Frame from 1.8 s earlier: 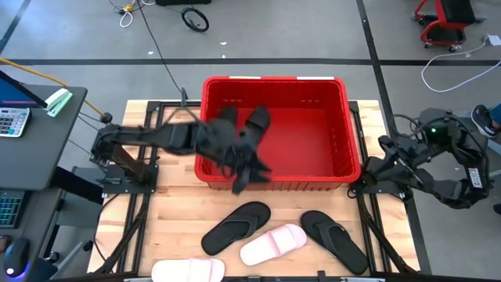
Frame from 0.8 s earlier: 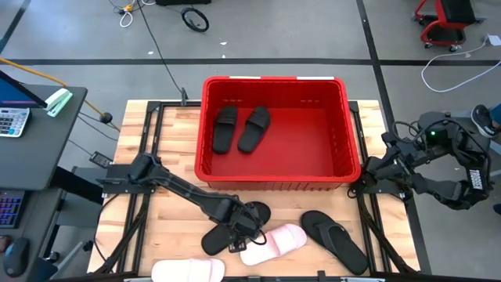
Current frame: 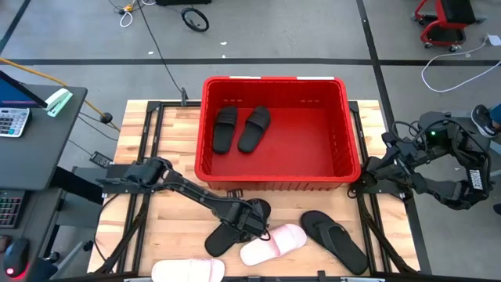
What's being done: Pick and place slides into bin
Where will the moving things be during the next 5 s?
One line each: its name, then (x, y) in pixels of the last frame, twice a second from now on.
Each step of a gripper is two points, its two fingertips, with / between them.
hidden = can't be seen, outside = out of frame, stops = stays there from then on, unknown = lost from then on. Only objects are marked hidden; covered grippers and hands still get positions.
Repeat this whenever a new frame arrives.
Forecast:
black flip-flop: (238, 227) (255, 240) (250, 201) (246, 162) (242, 142) (241, 149) (242, 156) (245, 159) stops
left gripper: (248, 228)/(244, 231) (271, 239)/(268, 242) (264, 202)/(260, 204) (256, 165)/(253, 167) (252, 145)/(248, 147) (252, 152)/(248, 154) (253, 158)/(249, 161) (256, 160)/(252, 163) (257, 161)/(252, 163) (261, 161)/(250, 165) (275, 142)/(263, 148)

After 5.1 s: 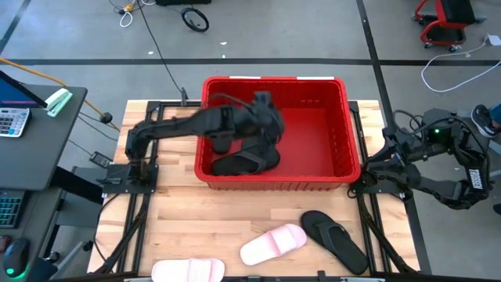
left gripper: (278, 137)/(267, 143) (294, 113)/(300, 127) (305, 155)/(306, 168) (317, 197)/(313, 209) (326, 223)/(318, 236) (327, 226)/(319, 238) (332, 213)/(325, 232) (321, 168)/(322, 188) (302, 112)/(310, 129) (280, 72)/(290, 88) (278, 67)/(287, 82)
right gripper: (366, 160)/(373, 172) (368, 163)/(376, 177) (367, 162)/(374, 175) (366, 161)/(373, 173) (366, 160)/(372, 172) (367, 155)/(372, 166) (366, 151)/(372, 161) (345, 138)/(348, 147) (320, 138)/(323, 145) (326, 200)/(336, 208) (331, 232)/(344, 243)

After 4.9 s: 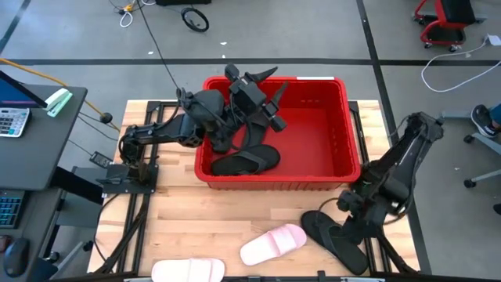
black flip-flop: (334, 241) (334, 241) (334, 240) (331, 240) (322, 187) (313, 134) (302, 115) (291, 104) (292, 110) (289, 119) (277, 137)
left gripper: (278, 67)/(287, 82) (278, 67)/(287, 82) (279, 69)/(288, 83) (279, 69)/(288, 83) (282, 88)/(291, 102) (284, 107)/(293, 121) (288, 110)/(297, 124) (291, 109)/(301, 122) (292, 117)/(295, 122) (286, 127)/(286, 132) (276, 144)/(273, 147)
right gripper: (332, 232)/(344, 242) (326, 231)/(341, 245) (327, 231)/(335, 239) (326, 231)/(330, 235) (324, 180)/(326, 185) (321, 129)/(322, 135) (313, 112)/(313, 117) (302, 103)/(301, 108) (307, 108)/(306, 114) (314, 119)/(313, 128) (311, 123)/(310, 136)

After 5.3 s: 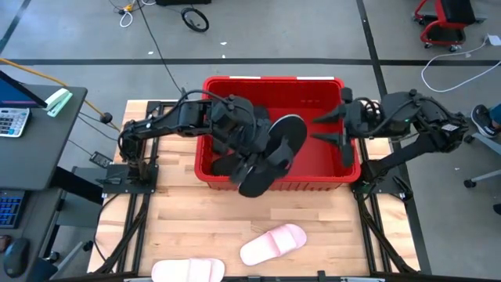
black flip-flop: (273, 155) (270, 167) (274, 154) (295, 122) (317, 90) (305, 92) (291, 101) (274, 116) (264, 113) (257, 98) (253, 85)
left gripper: (268, 158)/(265, 161) (266, 173)/(262, 175) (271, 166)/(266, 170) (278, 139)/(277, 149) (284, 112)/(288, 128) (296, 110)/(304, 127) (298, 114)/(305, 126) (283, 121)/(285, 128) (272, 115)/(271, 119) (264, 100)/(261, 103) (258, 86)/(254, 89)
right gripper: (312, 121)/(310, 136) (293, 133)/(294, 148) (296, 139)/(297, 144) (324, 114)/(323, 120) (351, 90)/(350, 96) (338, 95)/(337, 101) (328, 102)/(327, 108) (331, 101)/(328, 109) (353, 87)/(348, 96) (387, 66)/(379, 72) (416, 48)/(405, 53)

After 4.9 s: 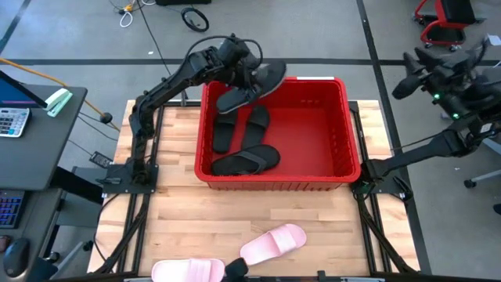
black flip-flop: (251, 87) (266, 96) (294, 136) (304, 157) (303, 165) (294, 168) (287, 171) stops
left gripper: (257, 89)/(253, 91) (272, 97)/(268, 100) (301, 136)/(297, 139) (311, 155)/(307, 158) (311, 162)/(308, 165) (303, 164)/(299, 167) (303, 165)/(290, 172) (304, 159)/(290, 164) (309, 143)/(308, 154) (288, 183)/(286, 194) (247, 258)/(235, 266)
right gripper: (415, 49)/(404, 53) (411, 50)/(401, 55) (394, 55)/(385, 61) (374, 73)/(366, 79) (364, 80)/(356, 87) (362, 81)/(355, 88) (364, 80)/(355, 86) (366, 78)/(357, 85) (363, 81)/(355, 88) (337, 139)/(340, 150) (318, 199)/(325, 208)

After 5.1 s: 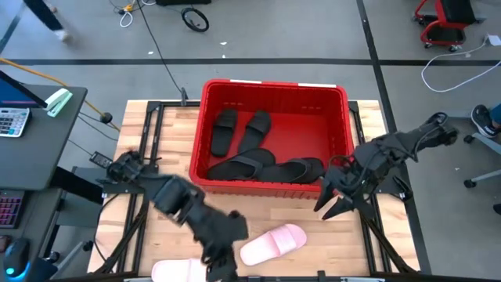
pink slide: (188, 271) (188, 271) (188, 271) (188, 271) (188, 271) (195, 260) (212, 233) (229, 206) (259, 167) (292, 125) (297, 143)
left gripper: (237, 275)/(224, 280) (195, 277)/(178, 280) (196, 270)/(182, 280) (198, 266)/(188, 280) (197, 268)/(190, 279) (203, 261)/(200, 267) (221, 238)/(217, 243) (238, 215)/(234, 219) (268, 172)/(265, 177) (301, 125)/(298, 130) (305, 140)/(303, 145)
right gripper: (314, 211)/(323, 219) (308, 241)/(312, 250) (300, 244)/(305, 254) (301, 244)/(305, 254) (300, 243)/(304, 252) (298, 240)/(301, 250) (297, 238)/(299, 247) (295, 236)/(297, 245) (308, 202)/(309, 212) (324, 161)/(325, 172) (325, 154)/(326, 165)

